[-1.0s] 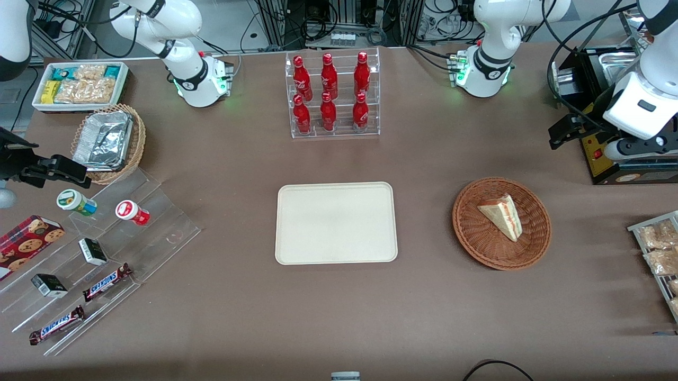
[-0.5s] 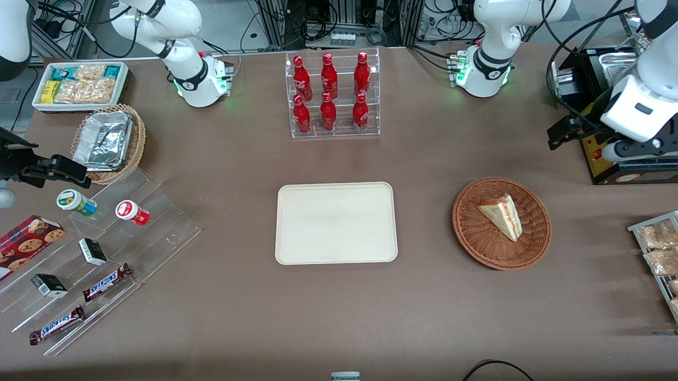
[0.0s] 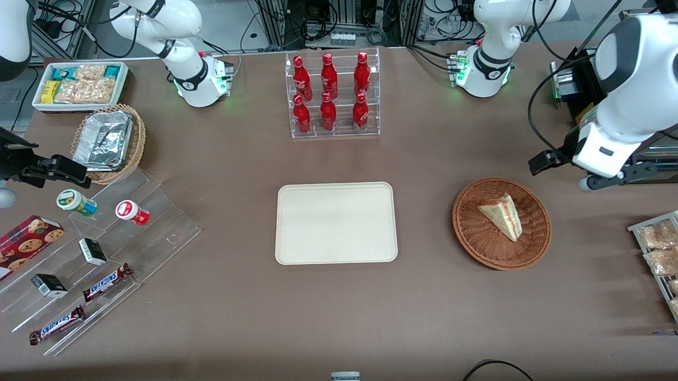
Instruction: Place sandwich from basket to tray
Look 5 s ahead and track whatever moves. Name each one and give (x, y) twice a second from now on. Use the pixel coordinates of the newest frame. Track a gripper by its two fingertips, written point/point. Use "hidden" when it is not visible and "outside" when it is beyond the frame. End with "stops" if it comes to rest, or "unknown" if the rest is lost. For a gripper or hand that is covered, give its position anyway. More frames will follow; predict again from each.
triangular sandwich: (503, 216) (503, 216) (503, 216) (503, 216) (503, 216) (507, 215) (485, 215) (429, 216) (372, 217) (359, 219) (358, 219)
gripper: (533, 172)/(569, 162) (515, 190)/(544, 177) (506, 203)/(531, 187) (496, 214)/(519, 199) (494, 213)/(508, 202) (500, 209)/(506, 204) (489, 201)/(493, 198) (420, 190)/(425, 189) (368, 203)/(373, 202) (357, 207)/(362, 207) (354, 208)/(366, 209)

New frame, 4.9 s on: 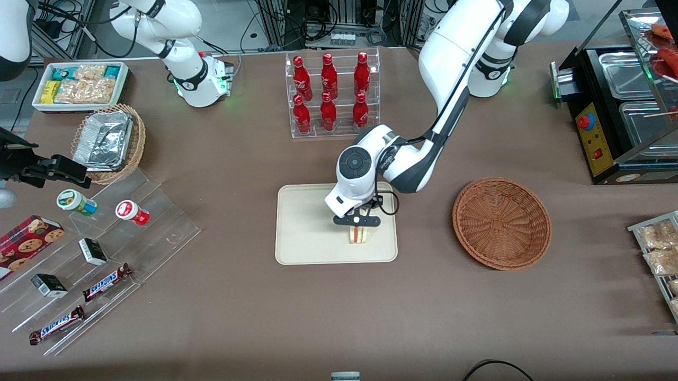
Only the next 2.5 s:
gripper: (355, 208)/(365, 209) (344, 210)/(372, 211) (362, 220)/(394, 219) (430, 226)/(466, 222) (497, 199)/(536, 193) (542, 155)/(585, 151)

